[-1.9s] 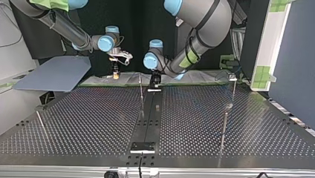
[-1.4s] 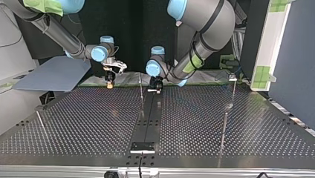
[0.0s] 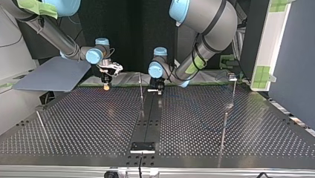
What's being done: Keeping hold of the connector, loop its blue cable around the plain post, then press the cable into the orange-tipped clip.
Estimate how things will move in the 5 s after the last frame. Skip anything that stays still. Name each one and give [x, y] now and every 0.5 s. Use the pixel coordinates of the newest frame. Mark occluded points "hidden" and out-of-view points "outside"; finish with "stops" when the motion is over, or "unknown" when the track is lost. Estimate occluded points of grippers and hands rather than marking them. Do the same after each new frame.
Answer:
robot's left gripper: [160, 93] [155, 88] [148, 84] [149, 74] [146, 71] [145, 70] [145, 70] [146, 70] [146, 70] [147, 69] [148, 65]

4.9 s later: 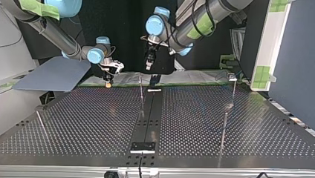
robot's left gripper: [148, 67] [151, 59] [158, 51] [167, 43] [175, 33] [180, 31] stops
robot's right gripper: [110, 84] [110, 84] [109, 83] [100, 91] stops

